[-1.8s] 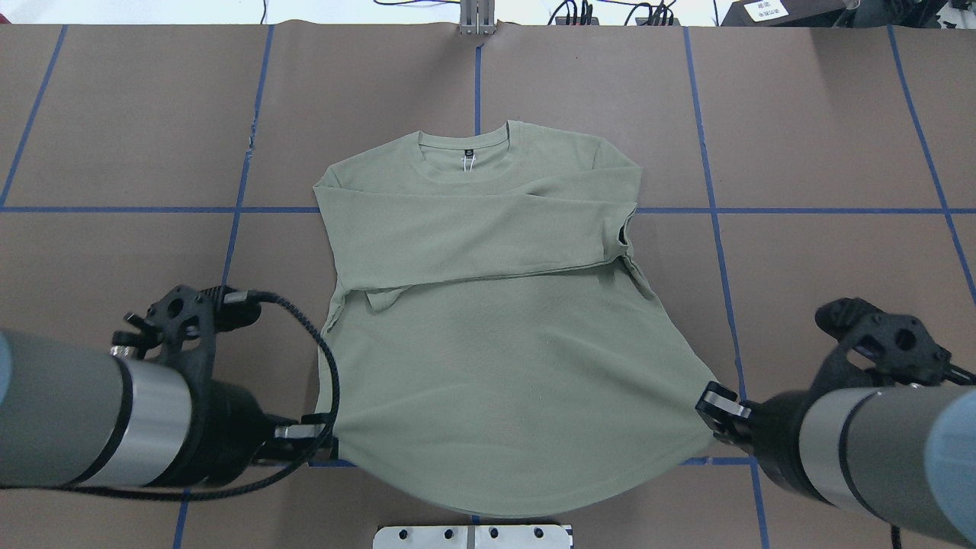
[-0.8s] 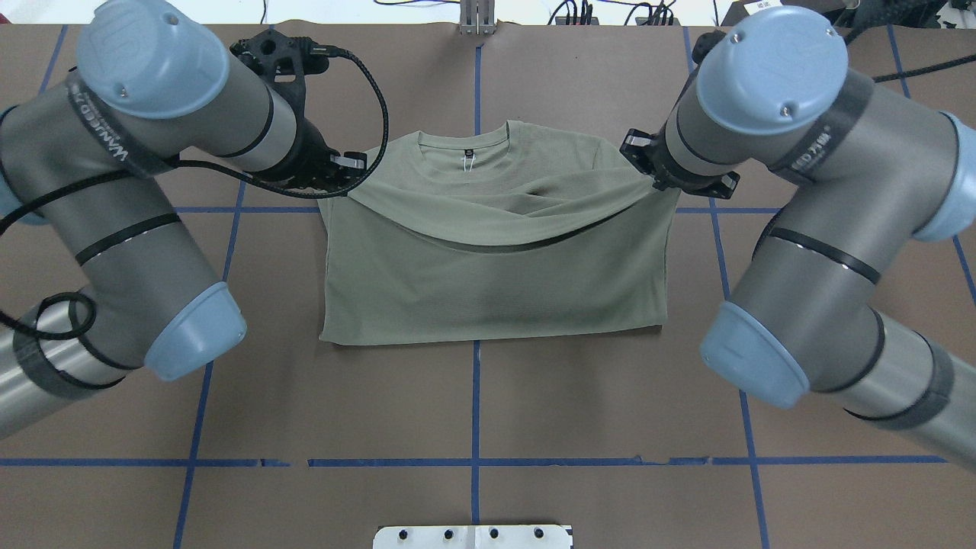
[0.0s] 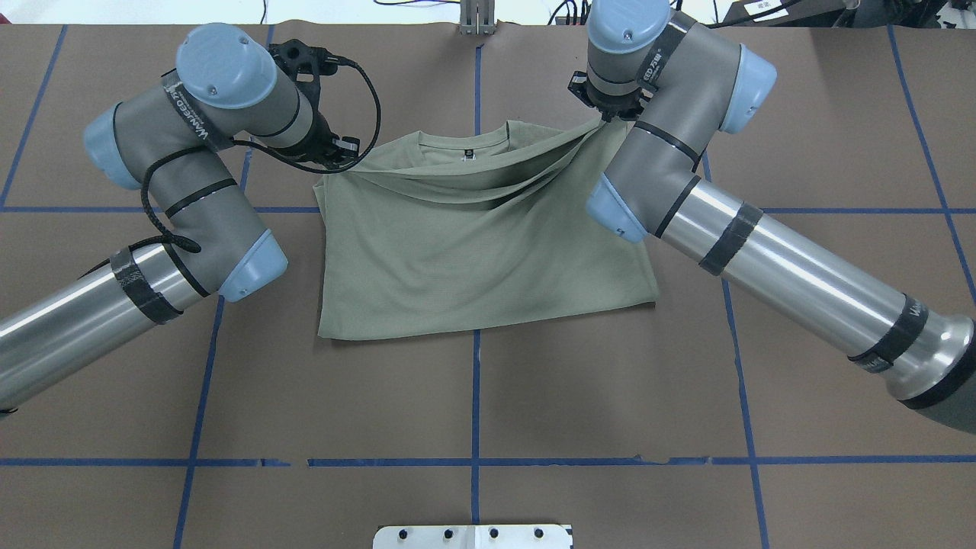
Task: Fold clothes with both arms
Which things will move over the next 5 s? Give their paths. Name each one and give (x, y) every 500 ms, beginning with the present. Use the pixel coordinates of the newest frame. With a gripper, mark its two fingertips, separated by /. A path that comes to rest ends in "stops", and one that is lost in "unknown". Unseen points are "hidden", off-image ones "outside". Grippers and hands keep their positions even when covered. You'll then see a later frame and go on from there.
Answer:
olive green shirt: (485, 230) (484, 227) (483, 227) (483, 227) (483, 227) (483, 227) (483, 227) (481, 225) (463, 215) (398, 202) (369, 190)
robot's left gripper: (335, 163)/(337, 164) (330, 156)/(332, 156) (321, 151)/(341, 153) (293, 170)/(345, 176) (306, 278)/(360, 281) (312, 309)/(361, 311) (317, 311)/(356, 313) (337, 310)/(339, 310) (284, 239)/(286, 240) (213, 144)/(215, 144) (206, 86)/(209, 87)
robot's right gripper: (607, 116)/(608, 117) (612, 113)/(613, 113) (610, 119)/(622, 122) (605, 121)/(652, 131) (616, 129)/(669, 139) (616, 130)/(670, 140) (617, 131)/(670, 141) (617, 130)/(670, 140) (617, 130)/(670, 141) (612, 131)/(666, 141) (598, 126)/(652, 137)

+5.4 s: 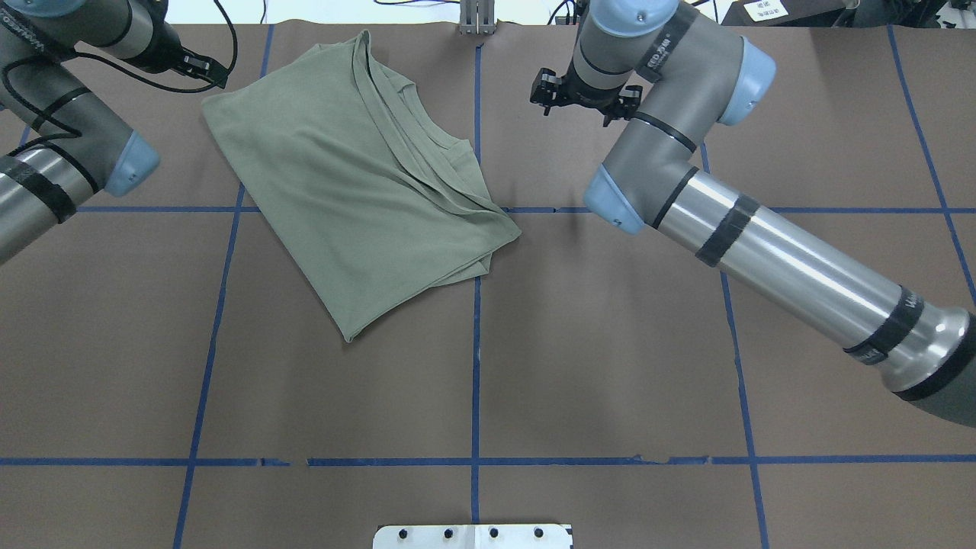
olive green shirt: (357, 185) (357, 185) (357, 185) (357, 185) (357, 185) (357, 185) (357, 185) (357, 185) (380, 206) (440, 251) (466, 268)
robot's left gripper: (193, 72)/(223, 83) (176, 69)/(225, 86) stops
robot's right gripper: (550, 113)/(604, 123) (485, 118)/(536, 127) (453, 145)/(501, 150) (446, 158)/(484, 160) (451, 160)/(478, 160) (454, 161)/(480, 161) (461, 161)/(473, 162) (456, 158)/(458, 158) (482, 201)/(483, 201) (536, 274)/(537, 274) (590, 305)/(591, 305)

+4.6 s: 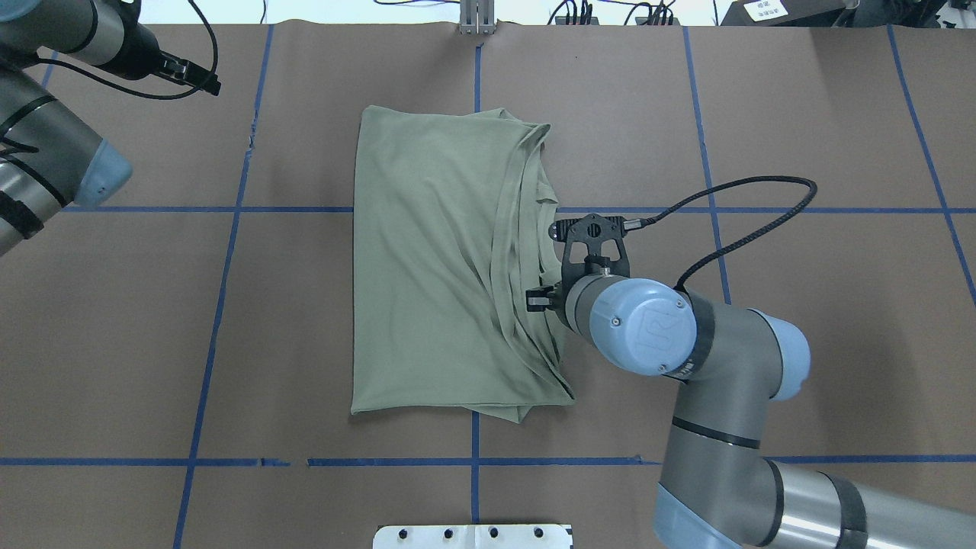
olive green shirt: (454, 262) (470, 270) (485, 276) stops
robot's left gripper: (170, 73)/(218, 90) (170, 73)/(219, 90) (172, 77)/(220, 94) (172, 80)/(219, 96) (172, 80)/(219, 96) (171, 81)/(218, 97) (170, 82)/(218, 98) (171, 81)/(218, 98) (172, 80)/(219, 97) (177, 82)/(225, 97) (218, 138)/(266, 137)
robot's right gripper: (554, 288)/(556, 288) (596, 307)/(598, 307) (571, 296)/(614, 292) (526, 299)/(586, 294) (524, 333)/(579, 322) (543, 336)/(560, 332) (549, 336)/(549, 336) (590, 321)/(590, 321) (615, 325)/(622, 323) (580, 281)/(629, 274) (558, 262)/(617, 269)

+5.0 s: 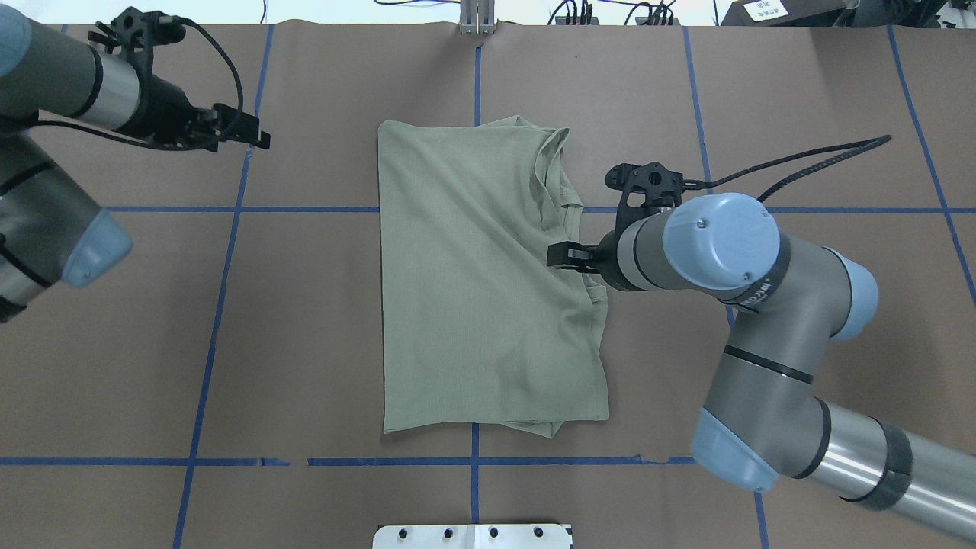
robot's left gripper: (222, 147)/(270, 145) (306, 292)/(355, 279) (369, 390)/(417, 367) (374, 416)/(421, 392) (379, 420)/(424, 397) (390, 417)/(424, 399) (392, 416)/(426, 398) (385, 421)/(421, 406) (381, 428)/(418, 413) (389, 429)/(418, 417) (406, 426)/(408, 425)
robot's right gripper: (560, 264)/(618, 271) (588, 297)/(638, 317) (594, 302)/(642, 324) stops

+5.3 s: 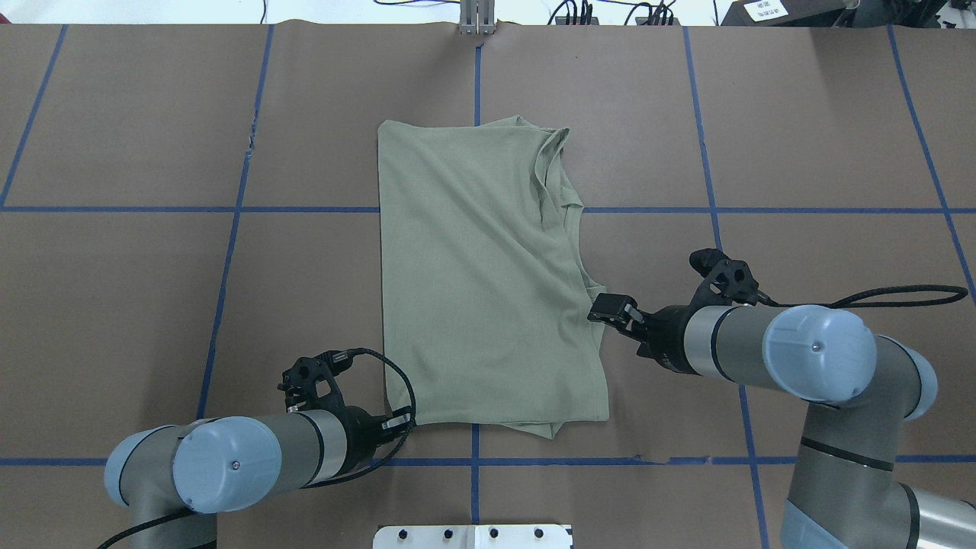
olive green shirt: (485, 276) (485, 276) (485, 276) (485, 276) (485, 276) (486, 274) (489, 294) (494, 317) (494, 313) (493, 297) (491, 282)
robot's left gripper: (407, 425)/(408, 424) (410, 425)/(412, 424) (418, 424)/(419, 423) (417, 424)/(419, 423) (418, 425)/(420, 425) (419, 426)/(421, 425) (420, 431)/(422, 430) (405, 425)/(407, 424) (421, 335)/(424, 334) (424, 277)/(426, 277) (419, 248)/(421, 247)
robot's right gripper: (590, 314)/(635, 347) (552, 340)/(591, 385) (542, 365)/(582, 409) (543, 368)/(583, 410) (542, 363)/(568, 392) (550, 368)/(552, 371) (557, 370)/(560, 374) (572, 378)/(574, 382) (555, 337)/(558, 340) (537, 261)/(540, 264) (516, 215)/(519, 217)

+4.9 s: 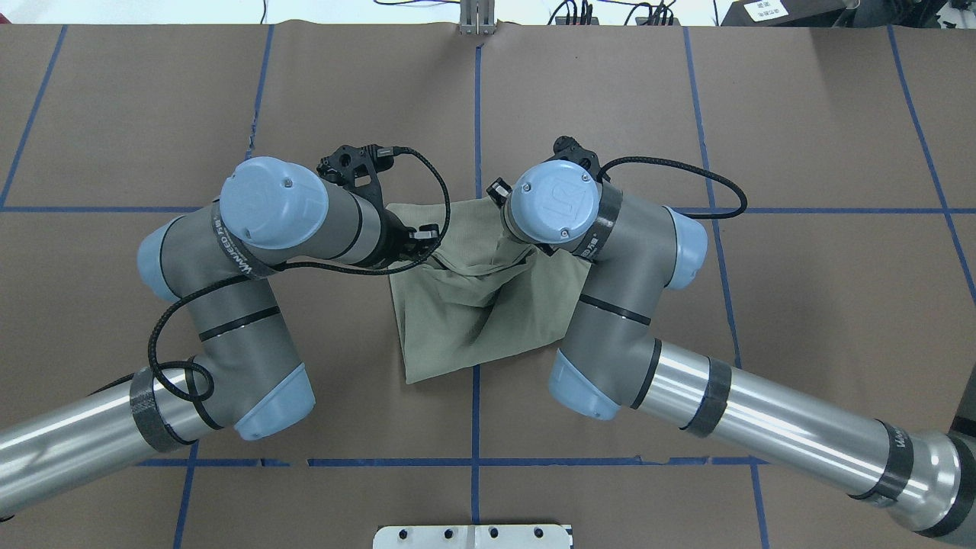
olive green shirt: (491, 284) (493, 275) (495, 269) (497, 265) stops
robot's left gripper: (421, 255)/(423, 254) (404, 234)/(406, 233) (395, 237)/(397, 237) (395, 237)/(397, 236) (379, 230)/(400, 228) (323, 198)/(377, 202) (311, 193)/(365, 197) (311, 192)/(364, 197) (312, 192)/(365, 196) (321, 200)/(375, 200) (364, 258)/(419, 256)
robot's right gripper: (516, 221)/(518, 224) (522, 204)/(524, 207) (524, 201)/(527, 203) (531, 196)/(534, 198) (522, 181)/(549, 200) (489, 201)/(537, 230) (479, 278)/(533, 288) (492, 243)/(545, 245) (519, 166)/(571, 167) (568, 101)/(621, 97) (586, 90)/(641, 84)

